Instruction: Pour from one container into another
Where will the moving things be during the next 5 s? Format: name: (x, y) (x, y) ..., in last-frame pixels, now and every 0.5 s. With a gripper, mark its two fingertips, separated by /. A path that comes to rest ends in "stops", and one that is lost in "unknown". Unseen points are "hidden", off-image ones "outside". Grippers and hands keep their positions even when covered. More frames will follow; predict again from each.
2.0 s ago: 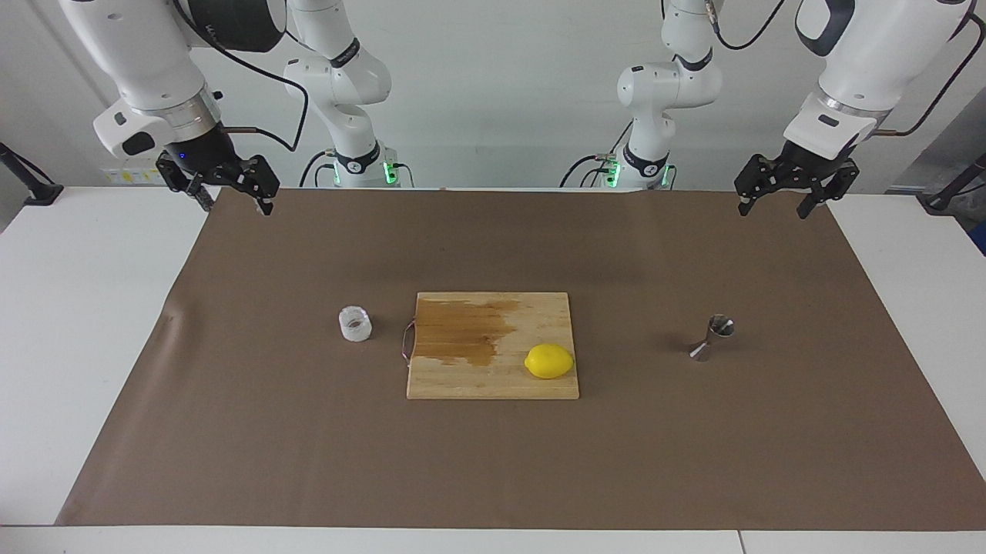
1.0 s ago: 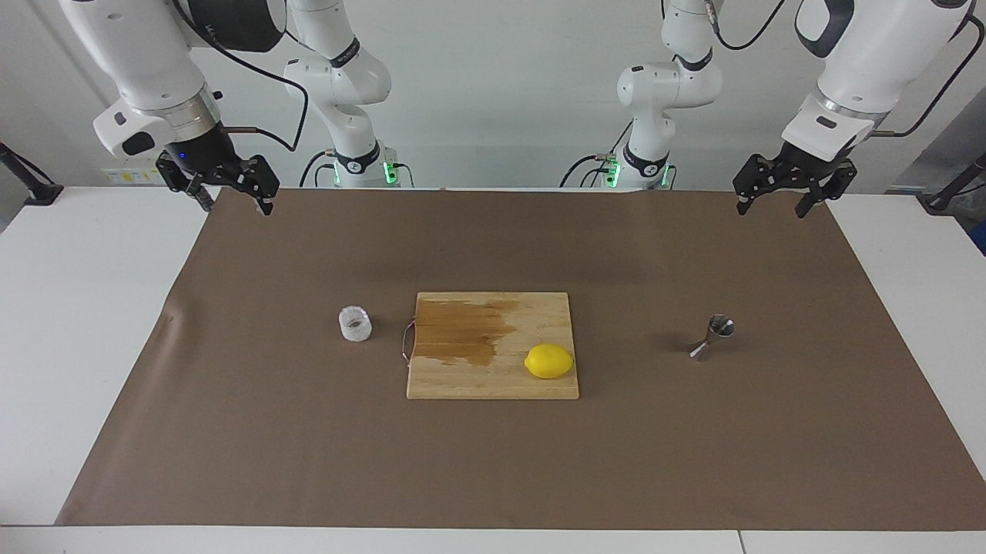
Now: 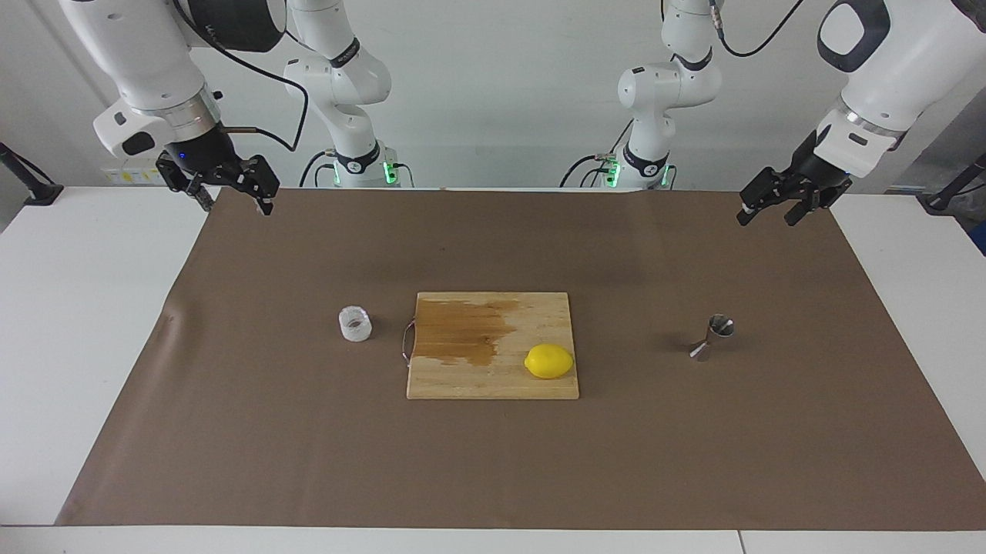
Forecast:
robot's left gripper: (745, 222)/(788, 221) (743, 267)/(760, 250) (755, 309)/(733, 277) (763, 328)/(721, 298) (746, 339)/(705, 310) (743, 341)/(702, 312) (743, 342)/(702, 314) (740, 342)/(703, 316) (736, 342)/(704, 320) stops

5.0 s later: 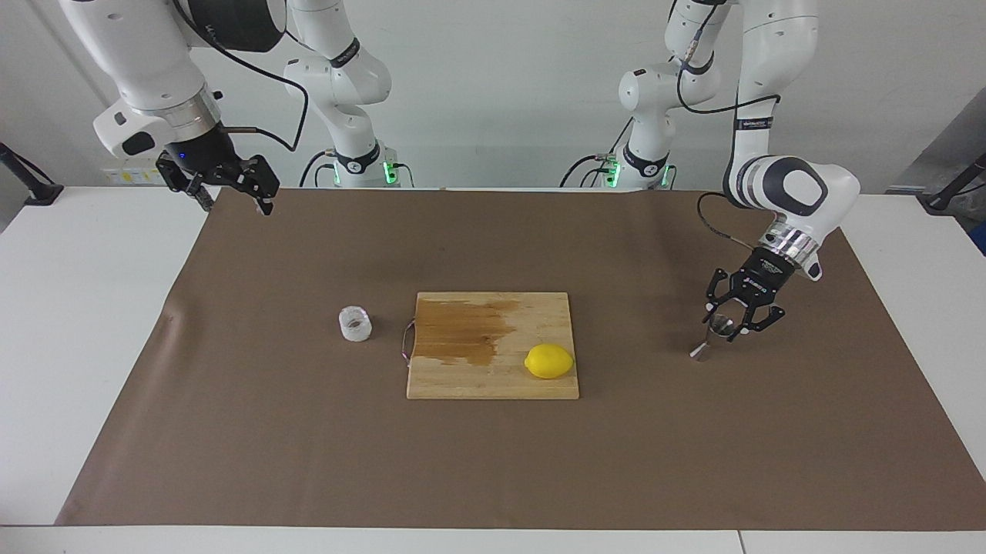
metal jigger: (712, 337) (712, 337) (701, 341) (636, 333) (566, 317) (512, 309) (477, 313) (467, 319) stops
robot's left gripper: (732, 341)/(708, 324) (731, 340)/(709, 325) (729, 343)/(706, 327) (656, 338)/(635, 319) (581, 320)/(561, 300) (524, 310)/(504, 293) (482, 314)/(463, 299) (474, 319)/(455, 305) (474, 321)/(456, 307) (480, 323)/(454, 303) (486, 314)/(450, 288)

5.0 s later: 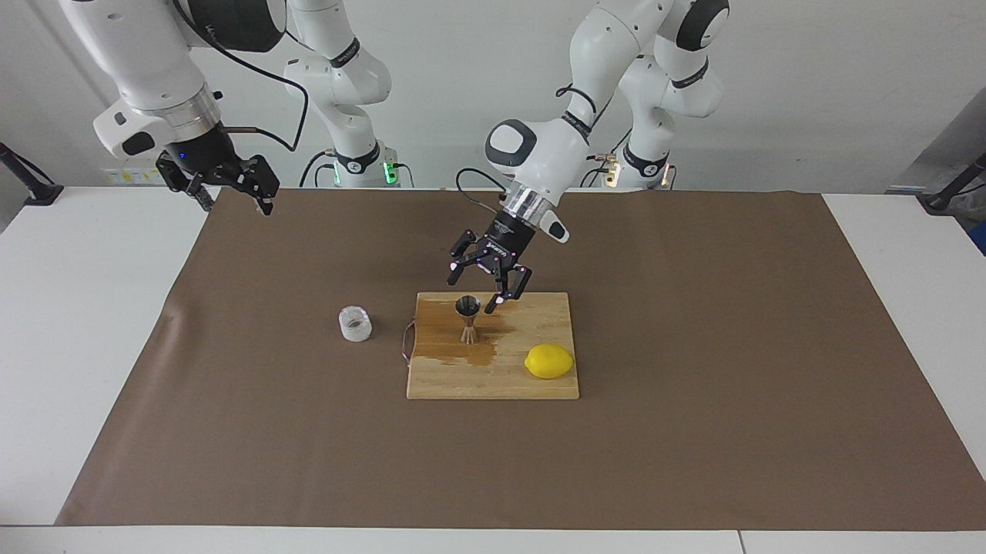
robot's left gripper: (487, 314)/(452, 287) (520, 336)/(493, 308) (539, 343)/(520, 314) (584, 349)/(578, 322) (615, 346)/(627, 324) (629, 333)/(662, 318) (690, 316)/(732, 307) (728, 270)/(775, 265) (753, 228)/(804, 226) (751, 224)/(802, 224) (743, 212)/(794, 212)
robot's right gripper: (211, 206)/(267, 210) (202, 205)/(257, 210) (209, 209)/(265, 208) (218, 234)/(270, 210) (240, 270)/(271, 230) (289, 329)/(304, 287) (332, 344)/(339, 304) (350, 350)/(357, 311) (361, 344)/(368, 306) (365, 338)/(369, 318) (371, 339)/(376, 318)

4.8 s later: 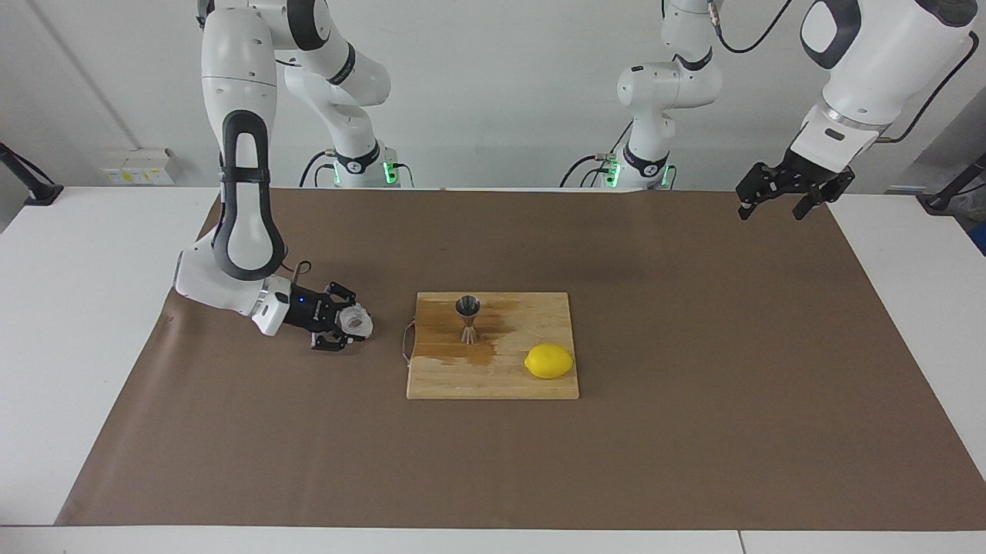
small translucent white cup: (354, 322) (387, 310) (420, 301) (434, 293) (440, 287) (448, 279) (448, 284) stops
robot's right gripper: (365, 339)/(370, 318) (394, 331)/(399, 308) (430, 317)/(439, 293) (427, 310)/(438, 289) (432, 301)/(442, 280) (435, 294)/(444, 274) (433, 299)/(443, 279) stops

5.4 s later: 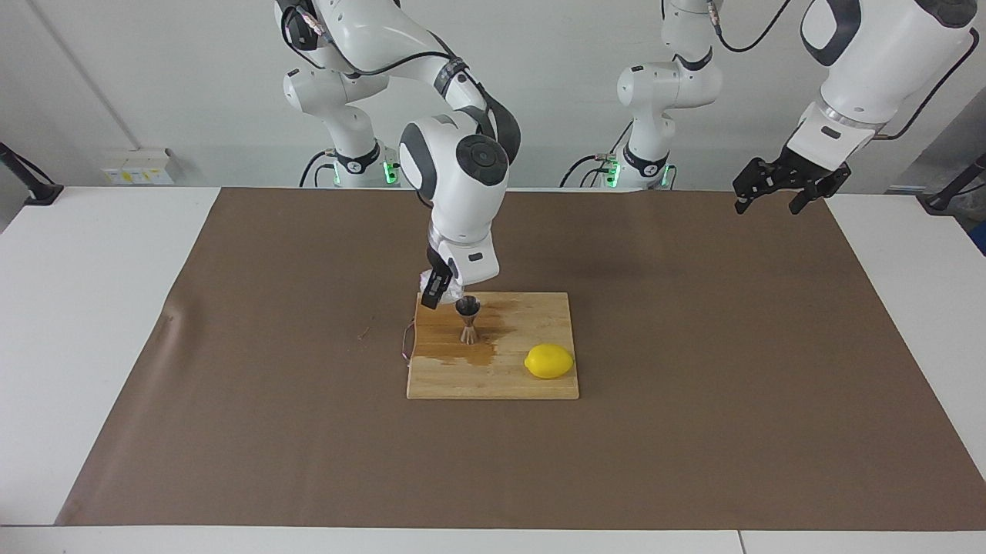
small translucent white cup: (442, 286) (444, 285) (450, 293) (449, 297) (444, 294) (405, 300) (372, 308) (355, 313) (337, 316) (328, 319) (328, 319)
robot's right gripper: (434, 301)/(443, 282) (435, 301)/(444, 281) (442, 307)/(452, 287) (440, 314)/(450, 294) (435, 303)/(442, 282) (396, 316)/(401, 293) (364, 333)/(367, 312) (349, 335)/(351, 316) (334, 338)/(339, 311) (320, 332)/(333, 294) (318, 318)/(345, 283)

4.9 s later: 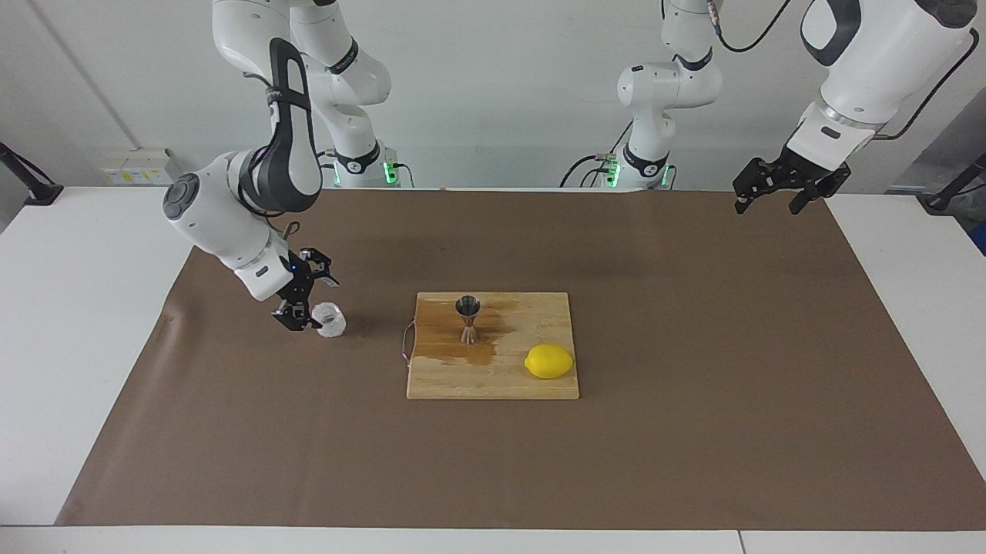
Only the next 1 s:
robot's right gripper: (321, 319)/(344, 283) (298, 295)/(340, 276) (245, 235)/(296, 237)

